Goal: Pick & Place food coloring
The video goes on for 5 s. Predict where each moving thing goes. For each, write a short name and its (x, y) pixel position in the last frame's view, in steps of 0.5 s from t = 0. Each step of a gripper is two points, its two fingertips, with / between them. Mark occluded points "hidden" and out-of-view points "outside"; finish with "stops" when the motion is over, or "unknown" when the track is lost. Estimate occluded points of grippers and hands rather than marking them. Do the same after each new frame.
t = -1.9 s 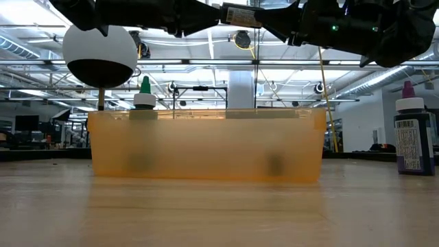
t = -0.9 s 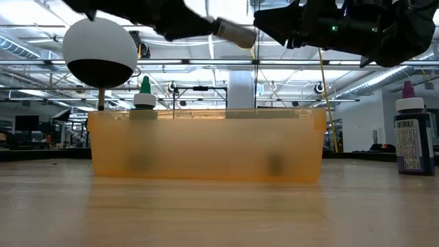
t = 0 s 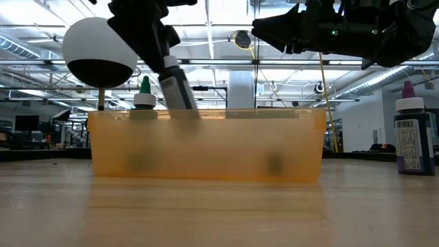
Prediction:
black-capped food coloring bottle: (177, 89) (161, 124) (189, 125) stops
purple-capped food coloring bottle: (413, 131) (413, 131) (413, 131) (413, 131) (413, 131) (413, 131) (413, 131) (413, 131) (406, 130) (351, 90) (281, 56)
robot's left gripper: (171, 77)/(166, 72) (159, 109)/(152, 105) (171, 107)/(157, 97) (192, 52)/(171, 26) (148, 32)/(130, 9) (114, 64)/(100, 46) (110, 77)/(96, 63) (111, 76)/(103, 65) (110, 79)/(107, 69) stops
robot's right gripper: (251, 23)/(253, 29) (251, 23)/(253, 29) (251, 23)/(253, 29) (257, 9)/(258, 16) outside/(315, 15) (391, 62)/(382, 70) (412, 90)/(403, 98) (412, 99)/(403, 107) (405, 101)/(399, 106) (362, 80)/(357, 82) (279, 17)/(277, 21)

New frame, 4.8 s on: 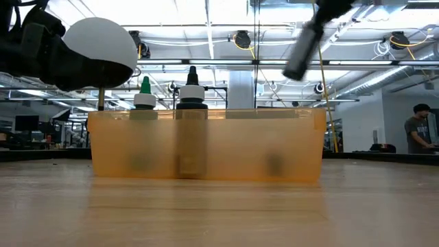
purple-capped food coloring bottle: (304, 46) (254, 67) (242, 97) (242, 111) (242, 125) (243, 126) (243, 128) (241, 130) (236, 130) stops
robot's right gripper: (315, 26)/(311, 30) (259, 44)/(255, 48) (247, 74)/(242, 78) (246, 84)/(241, 88) (246, 100)/(241, 102) (248, 104)/(243, 106) (247, 102)/(241, 104) (245, 108)/(240, 110) (247, 104)/(238, 109) (329, 27)/(322, 50) outside

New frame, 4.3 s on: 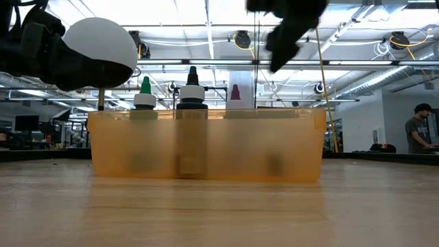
blue-capped food coloring bottle: hidden hidden hidden hidden hidden (327, 38) (274, 52) (242, 70) (243, 95) (244, 121) (244, 126)
robot's right gripper: (273, 57)/(265, 73) (408, 25)/(398, 45) outside outside outside (340, 16)/(331, 24) outside/(254, 3) (238, 59)/(233, 63) (253, 103)/(247, 106) (243, 96)/(234, 102) outside/(260, 22)

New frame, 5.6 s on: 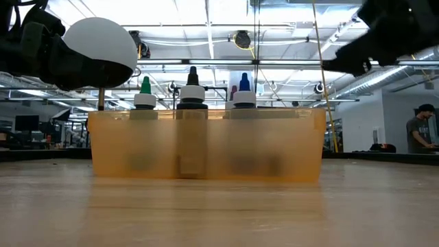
robot's right gripper: (331, 45)/(321, 57) (345, 42)/(335, 55) (342, 61)/(332, 71) (343, 70)/(332, 78) stops

